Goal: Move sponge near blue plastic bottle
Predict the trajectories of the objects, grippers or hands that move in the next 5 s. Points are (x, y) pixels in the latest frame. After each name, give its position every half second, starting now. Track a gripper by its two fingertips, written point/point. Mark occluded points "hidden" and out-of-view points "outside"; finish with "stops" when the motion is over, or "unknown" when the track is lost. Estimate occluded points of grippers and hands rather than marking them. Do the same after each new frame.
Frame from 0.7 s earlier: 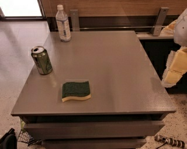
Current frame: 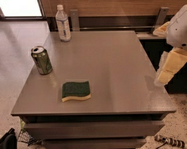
green and yellow sponge: (76, 91) (76, 91) (76, 91) (76, 91) (76, 91) (76, 91) (76, 91) (76, 92) (76, 92) (73, 93) (71, 93)
robot gripper: (156, 84)/(153, 33) (139, 90)/(134, 41) (121, 96)/(115, 48) (106, 100)/(101, 53) (89, 106)/(85, 60) (89, 106)/(85, 61) (85, 108)/(82, 65) (80, 110)/(78, 70) (75, 113)/(74, 76) (71, 107)/(71, 82) (70, 104)/(70, 82)

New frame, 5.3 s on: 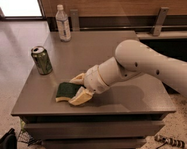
green and yellow sponge: (71, 93) (73, 88) (82, 73) (92, 55) (95, 46) (98, 37) (96, 33) (91, 31) (86, 31) (84, 34) (83, 35)
robot gripper: (70, 102)/(70, 82) (72, 97)/(72, 78) (81, 80)/(83, 63) (91, 62)/(94, 47) (94, 52)/(97, 38) (97, 42)/(101, 30) (94, 38)/(99, 27) (88, 36)/(94, 26) (84, 35)/(90, 25) (81, 38)/(87, 28) (79, 39)/(85, 30)

